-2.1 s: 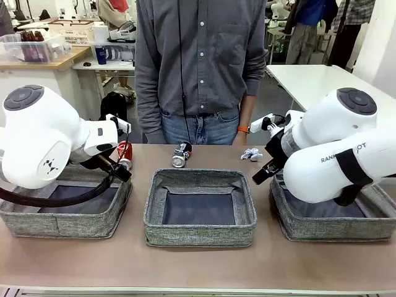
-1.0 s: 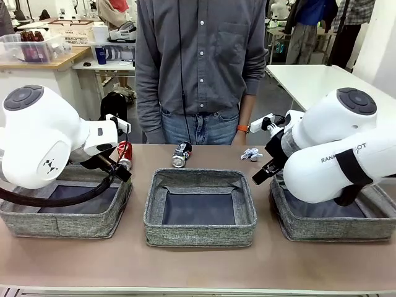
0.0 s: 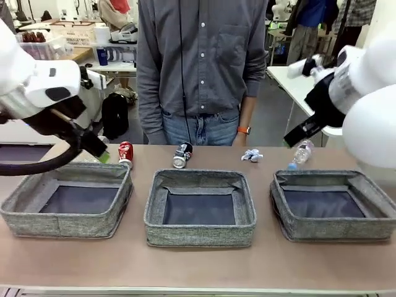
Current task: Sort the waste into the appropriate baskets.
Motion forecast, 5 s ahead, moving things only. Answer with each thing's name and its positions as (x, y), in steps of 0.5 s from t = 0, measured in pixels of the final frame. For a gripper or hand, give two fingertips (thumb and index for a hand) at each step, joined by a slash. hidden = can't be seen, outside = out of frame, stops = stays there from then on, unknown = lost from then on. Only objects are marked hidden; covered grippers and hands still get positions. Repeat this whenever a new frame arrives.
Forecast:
hand on the left: outside outside outside outside (167, 134)/(157, 139) (160, 124)/(140, 131) (155, 128)/(132, 137) stops
robot's left gripper: (106, 160)/(81, 147) (108, 164)/(88, 154) (73, 139)/(85, 150) (48, 113)/(68, 142) (44, 106)/(68, 136) (44, 107)/(67, 136) (44, 106)/(67, 136) (44, 106)/(67, 136) (98, 115)/(96, 132) (131, 143)/(110, 145) (131, 144)/(109, 147)
robot's right gripper: (313, 128)/(286, 142) (315, 127)/(288, 138) (333, 140)/(319, 121) (341, 133)/(343, 97) (346, 135)/(346, 99) stops

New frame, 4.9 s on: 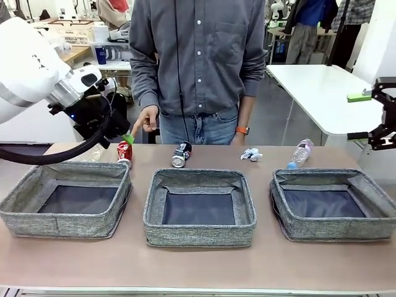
red soda can: (125, 154) (125, 154) (125, 154) (125, 154) (124, 154) (123, 154) (121, 154) (116, 153) (95, 149) (74, 146) (75, 141)
clear plastic cup: (92, 148) (92, 148) (92, 148) (91, 148) (87, 148) (83, 147) (84, 147) (89, 148) (92, 148) (95, 149) (96, 149)
hand on the left: (154, 128)/(131, 138) (154, 129)/(131, 138) (154, 129)/(131, 138) (154, 129)/(132, 138) (155, 129)/(135, 137) (156, 129)/(137, 136) (157, 128)/(140, 133) (157, 129)/(142, 133) (157, 136)/(145, 140) (156, 142)/(149, 147) (153, 149)/(147, 154)
hand on the right: (230, 151)/(233, 158) (230, 151)/(233, 158) (230, 151)/(234, 158) (230, 151)/(234, 158) (230, 151)/(234, 158) (230, 150)/(233, 157) (229, 150)/(233, 157) (228, 150)/(232, 156) (225, 149)/(229, 156) (222, 149)/(226, 155) (221, 148)/(225, 155)
robot's left gripper: (131, 142)/(109, 145) (125, 139)/(103, 142) (132, 143)/(109, 142) (133, 152)/(111, 151) (131, 160)/(110, 158) (127, 162)/(117, 161) (125, 162)/(123, 161) (128, 161)/(121, 161) (120, 151)/(113, 151) (86, 147)/(76, 148) (87, 149)/(76, 150)

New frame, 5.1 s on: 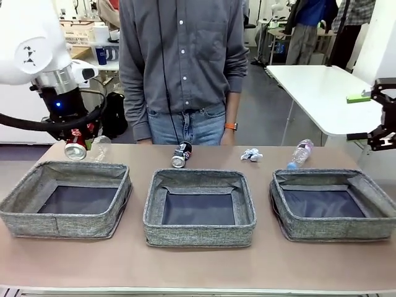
red soda can: (77, 140) (124, 118) (154, 82) (180, 63) (195, 52) (196, 56) (195, 56) (195, 56) (195, 56) (195, 59) (196, 92)
hand on the right: (220, 148)/(225, 155) (220, 148)/(225, 155) (221, 149)/(225, 156) (226, 150)/(230, 157) (229, 151)/(233, 158) (229, 151)/(233, 158) (228, 151)/(232, 157) (217, 140)/(217, 147) (202, 128)/(202, 140) (200, 131)/(209, 150) (201, 131)/(209, 151)
robot's left gripper: (88, 148)/(78, 149) (136, 127)/(125, 128) (167, 95)/(154, 95) (194, 79)/(180, 79) (202, 68)/(189, 70) (203, 70)/(189, 72) (203, 70)/(189, 72) (203, 70)/(189, 72) (203, 70)/(189, 72) (203, 70)/(189, 72) (202, 95)/(190, 96)

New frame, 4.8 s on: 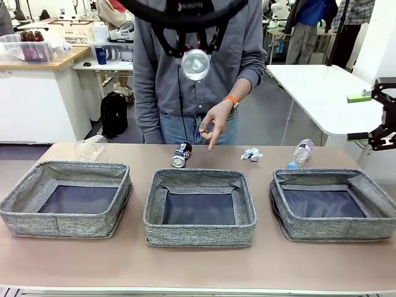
red soda can: (196, 62) (197, 136) (195, 184) (196, 187) (196, 192) (197, 206) stops
hand on the right: (200, 131)/(209, 150) (201, 131)/(210, 151) (202, 131)/(211, 150) (202, 131)/(212, 150) (202, 131)/(212, 150) (203, 130)/(211, 149) (207, 127)/(207, 141) (217, 134)/(216, 143) (228, 147)/(233, 154) (229, 148)/(233, 155) (231, 149)/(235, 156)
robot's left gripper: (202, 75)/(189, 76) (203, 142)/(192, 142) (202, 190)/(192, 190) (203, 194)/(193, 194) (214, 189)/(182, 191) (215, 189)/(181, 190) (225, 163)/(191, 169) (180, 84)/(163, 116) (102, 105)/(102, 141) (97, 107)/(98, 145) (96, 105)/(98, 142)

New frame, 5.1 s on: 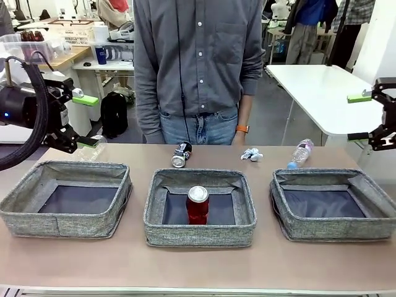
hand on the right: (232, 149)/(236, 156) (250, 137)/(257, 144) (264, 129)/(275, 137) (271, 127)/(288, 137) (275, 127)/(294, 137) stops
robot's right gripper: (348, 136)/(347, 100) (348, 136)/(347, 100) (348, 136)/(347, 100) (348, 136)/(347, 100) (348, 146)/(336, 116) (356, 152)/(328, 135) (349, 148)/(321, 134) (321, 150)/(297, 139) (318, 154)/(295, 144) (315, 156)/(293, 145) (309, 158)/(295, 150)

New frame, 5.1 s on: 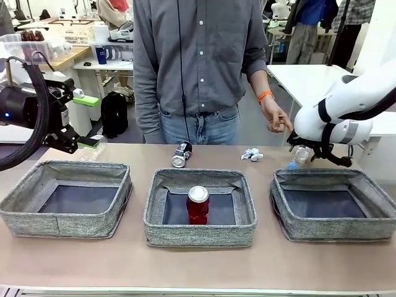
clear plastic bottle with blue cap: (301, 154) (304, 153) (306, 151) (304, 144) (299, 133) (293, 121) (285, 110) (222, 69) (198, 33) (204, 31) (204, 32)
hand on the right: (275, 127)/(295, 137) (274, 127)/(294, 137) (274, 127)/(293, 137) (263, 132)/(279, 141) (246, 140)/(256, 148) (228, 148)/(232, 155) (230, 149)/(235, 156) (237, 150)/(240, 157) stops
robot's right gripper: (305, 157)/(298, 153) (304, 156)/(298, 153) (307, 154)/(302, 151) (323, 142)/(317, 139) (305, 119)/(298, 116) (296, 126)/(290, 123) (288, 117)/(280, 115) (231, 76)/(221, 74) (205, 36)/(195, 35) (211, 37)/(201, 36) (210, 37)/(200, 36)

